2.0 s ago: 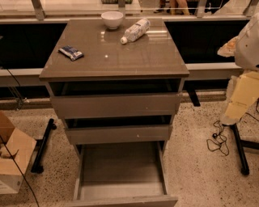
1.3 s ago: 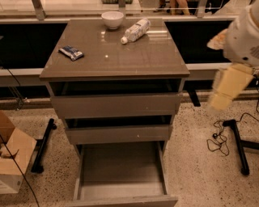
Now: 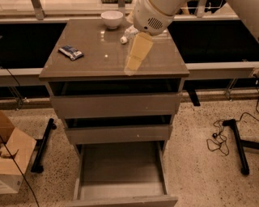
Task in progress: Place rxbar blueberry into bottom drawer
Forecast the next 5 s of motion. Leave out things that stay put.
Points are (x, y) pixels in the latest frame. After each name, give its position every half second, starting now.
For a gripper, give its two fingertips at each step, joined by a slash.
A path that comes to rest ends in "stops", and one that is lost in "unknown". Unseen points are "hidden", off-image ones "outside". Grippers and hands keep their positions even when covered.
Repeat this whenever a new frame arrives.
robot gripper with yellow fingers: (129, 73)/(127, 19) (126, 73)/(125, 20) (114, 72)/(118, 21) (100, 71)/(107, 27) (91, 72)/(100, 36) (88, 72)/(97, 40) (85, 72)/(93, 41) (77, 70)/(88, 40) (70, 68)/(82, 38) (64, 68)/(77, 41) (60, 68)/(72, 45)

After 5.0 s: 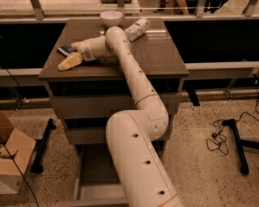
blue rxbar snack bar: (70, 53) (67, 54) (62, 57) stops
robot gripper with yellow fingers: (60, 68)/(72, 45) (58, 64)/(67, 47) (58, 60)/(62, 51) (58, 60)/(62, 51) (58, 60)/(62, 51) (58, 60)/(62, 51) (58, 60)/(62, 51) (58, 59)/(63, 50) (54, 60)/(65, 42) (51, 63)/(67, 34) (52, 63)/(68, 34)

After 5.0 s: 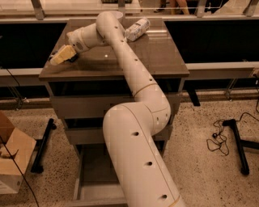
blue rxbar snack bar: (63, 56) (63, 56) (63, 56) (62, 56) (61, 55) (56, 42) (57, 17) (59, 14) (64, 42) (70, 48) (82, 71)
robot gripper with yellow fingers: (52, 63)/(68, 34) (56, 62)/(70, 39) (58, 58)/(66, 46) (60, 55)/(63, 49) (59, 51)/(61, 49) (56, 38)/(58, 34) (58, 12)/(60, 7) (62, 9)/(64, 8) (65, 36)/(68, 31) (70, 41)/(73, 37) (83, 66)/(86, 61)

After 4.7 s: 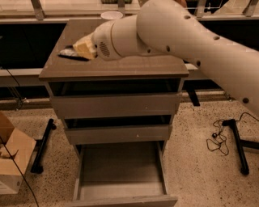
blue rxbar snack bar: (74, 53) (87, 80) (99, 102) (108, 118) (110, 126) (113, 135) (119, 147) (129, 161) (133, 166) (132, 167) (130, 168)
robot gripper with yellow fingers: (74, 47)/(77, 42) (87, 75)/(90, 71) (100, 98)/(103, 95) (110, 115)/(112, 112) (112, 124)/(114, 120) (114, 132)/(116, 129) (119, 145)/(121, 142) (129, 160)/(131, 157) (133, 165)/(135, 162) (131, 165)/(133, 163) (130, 166)/(132, 163)

